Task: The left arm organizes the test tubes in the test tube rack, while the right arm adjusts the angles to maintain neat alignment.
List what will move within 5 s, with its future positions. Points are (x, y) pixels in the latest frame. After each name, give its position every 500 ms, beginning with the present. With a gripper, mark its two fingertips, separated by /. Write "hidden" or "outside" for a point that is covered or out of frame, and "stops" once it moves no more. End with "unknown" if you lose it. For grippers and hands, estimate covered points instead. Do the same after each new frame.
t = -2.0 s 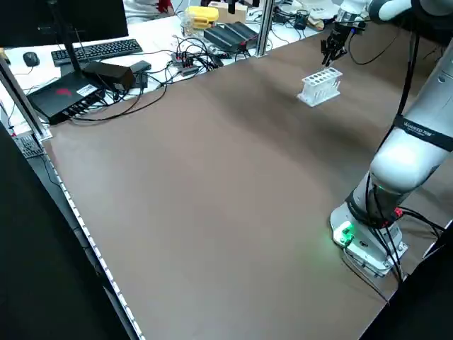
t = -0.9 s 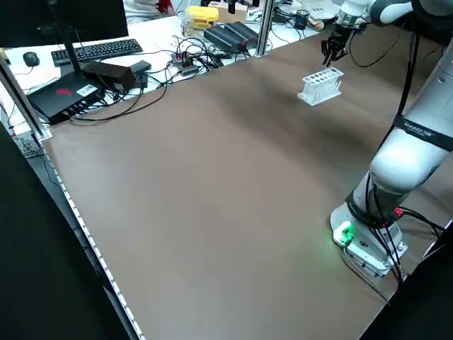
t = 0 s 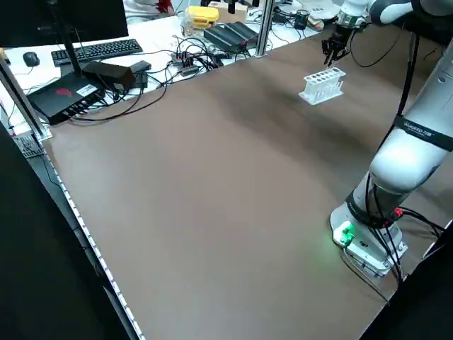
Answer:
right gripper: (325, 64)/(329, 66) (326, 63)/(330, 66) (326, 62)/(331, 65) (325, 62)/(331, 65) (325, 59)/(333, 63) (328, 47)/(337, 51) (331, 34)/(342, 38) (333, 24)/(346, 28) outside outside outside

